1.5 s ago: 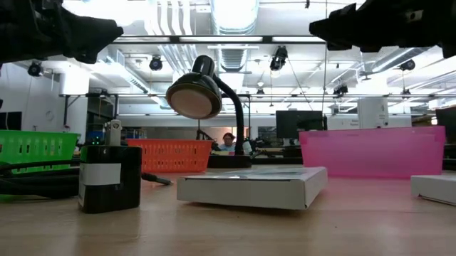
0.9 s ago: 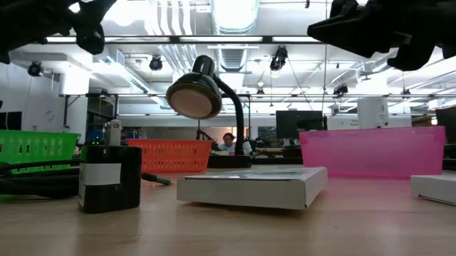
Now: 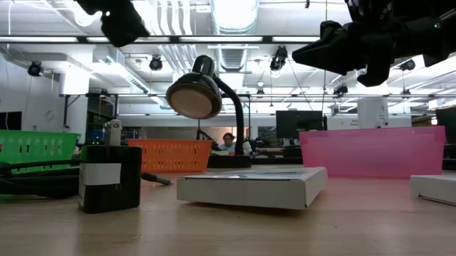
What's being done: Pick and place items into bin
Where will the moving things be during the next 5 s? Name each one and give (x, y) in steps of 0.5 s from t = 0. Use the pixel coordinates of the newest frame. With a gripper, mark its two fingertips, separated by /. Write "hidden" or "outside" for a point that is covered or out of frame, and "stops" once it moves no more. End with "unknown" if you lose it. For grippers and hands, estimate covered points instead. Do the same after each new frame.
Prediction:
coiled black USB cable: (56, 179) (56, 179) (56, 179) (56, 179) (56, 179) (56, 179) (56, 179) (50, 180) (26, 178) (85, 136) (145, 95)
robot's left gripper: (148, 22)/(141, 7) (125, 72)/(120, 64) (88, 95)/(79, 86) (80, 109)/(72, 100) (99, 115)/(87, 106) (82, 153)/(64, 150) (74, 177)/(55, 179) (70, 175)/(63, 176) (47, 169)/(45, 169) (88, 128)/(87, 128) (174, 63)/(174, 63)

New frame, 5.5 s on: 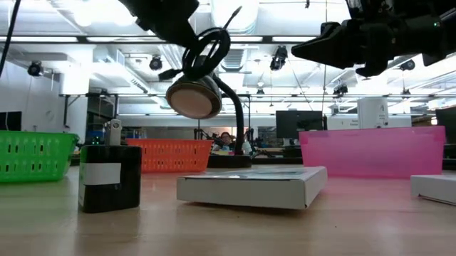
coiled black USB cable: (204, 53) (212, 45) (215, 40) (229, 43) (249, 52) (261, 52) (270, 55) (281, 46) (286, 46) (289, 46) (291, 51)
robot's left gripper: (200, 36)/(201, 36) (206, 27)/(206, 27) (206, 21)/(207, 22) (223, 37)/(223, 37) (239, 36)/(240, 36) (249, 36)/(249, 37) (256, 41)/(257, 42) (265, 30)/(266, 31) (269, 29)/(270, 29) (271, 29)/(271, 30) (270, 31)/(273, 32)
robot's right gripper: (291, 53)/(289, 52) (291, 53)/(288, 52) (292, 53)/(288, 52) (292, 52)/(288, 51) (292, 51)/(288, 50) (292, 51)/(288, 50) (291, 49)/(288, 48) (291, 49)/(288, 48) (291, 48)/(288, 48) (290, 38)/(288, 38) (289, 39)/(289, 39)

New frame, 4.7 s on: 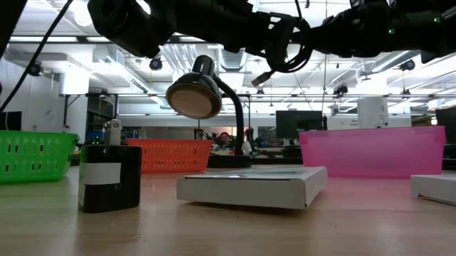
coiled black USB cable: (289, 46) (292, 55) (295, 66) (304, 76) (314, 86) (325, 90) (338, 103) (351, 115) (360, 124) (359, 130) hidden
robot's left gripper: (271, 29)/(271, 30) (269, 31)/(275, 33) (253, 38)/(266, 43) (241, 7)/(254, 10) outside outside outside outside (200, 6)/outside stops
robot's right gripper: (289, 38)/(288, 38) (288, 40)/(288, 40) (291, 61)/(291, 61) (300, 73)/(301, 73) (309, 82)/(310, 82) (319, 86)/(320, 86) (331, 98)/(332, 98) (348, 116)/(349, 116) (351, 120)/(352, 120) (348, 118)/(351, 118) (344, 111)/(349, 112)

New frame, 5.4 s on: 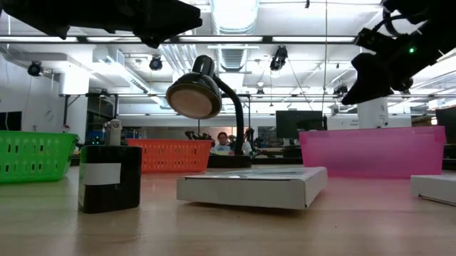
robot's left gripper: (200, 7)/outside outside (184, 12)/outside (146, 46)/(151, 24) (29, 26)/(49, 12) outside outside outside outside outside outside
robot's right gripper: (341, 104)/(347, 104) (341, 90)/(347, 89) stops

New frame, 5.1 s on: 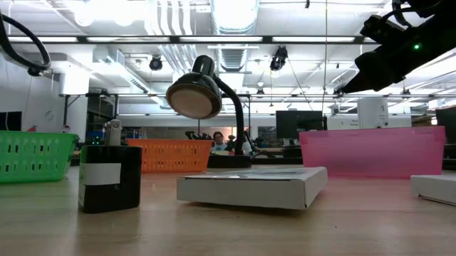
black cable bundle with red strap: hidden hidden hidden hidden hidden hidden hidden (42, 36) (157, 46) (180, 46) (186, 46)
robot's left gripper: outside outside outside outside outside outside outside (48, 26)/(46, 23) (182, 28)/(182, 27) (197, 29)/(197, 28) (201, 29)/(201, 28)
robot's right gripper: (343, 91)/(345, 90) (343, 91)/(345, 90) (343, 91)/(345, 90) (343, 91)/(345, 90) (343, 91)/(345, 90) (343, 91)/(345, 90) (343, 91)/(345, 90) (343, 91)/(345, 90) (336, 84)/(337, 84) (327, 43)/(325, 43) (333, 32)/(328, 33)

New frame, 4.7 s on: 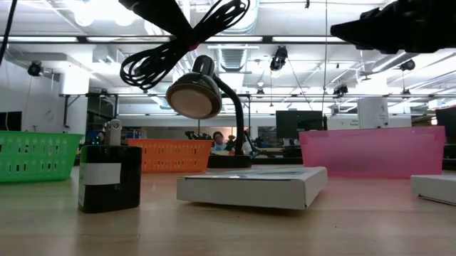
black cable bundle with red strap: (182, 45) (188, 46) (218, 44) (231, 46) (241, 49) (245, 51) (244, 53) (242, 54) (243, 56) (248, 61) (252, 67)
robot's left gripper: (197, 28)/(197, 28) (202, 30)/(202, 30) (236, 16)/(236, 15) (255, 29)/(256, 29) (257, 30)/(258, 30) (256, 32)/(257, 32) (255, 35)/(256, 35) stops
robot's right gripper: (331, 31)/(329, 31) (334, 28)/(326, 31) (344, 9)/(330, 14) (339, 13)/(327, 17) (326, 18)/(314, 22) (279, 27)/(274, 30) (271, 22)/(266, 26) (263, 1)/(257, 8) (249, 17)/(245, 21) (247, 23)/(247, 23) (248, 33)/(248, 33)

